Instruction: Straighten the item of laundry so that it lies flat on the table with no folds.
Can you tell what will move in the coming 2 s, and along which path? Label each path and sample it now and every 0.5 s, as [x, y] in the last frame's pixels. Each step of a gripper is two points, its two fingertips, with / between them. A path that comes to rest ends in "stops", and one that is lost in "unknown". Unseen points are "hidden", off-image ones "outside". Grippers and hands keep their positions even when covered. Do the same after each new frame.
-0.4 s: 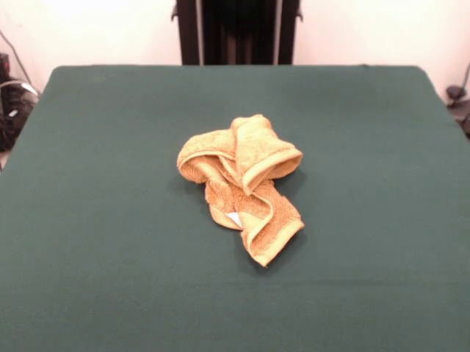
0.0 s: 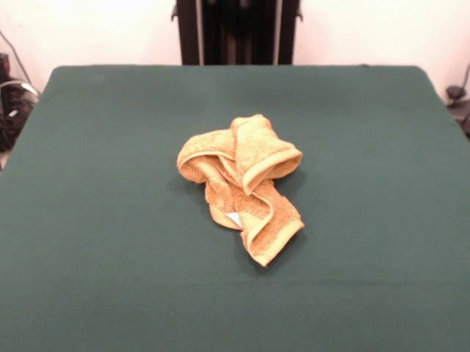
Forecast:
gripper: [244, 7]/[219, 4] [269, 37]/[247, 37] [287, 55]/[268, 57] [291, 63]/[271, 65] [287, 57]/[266, 58]

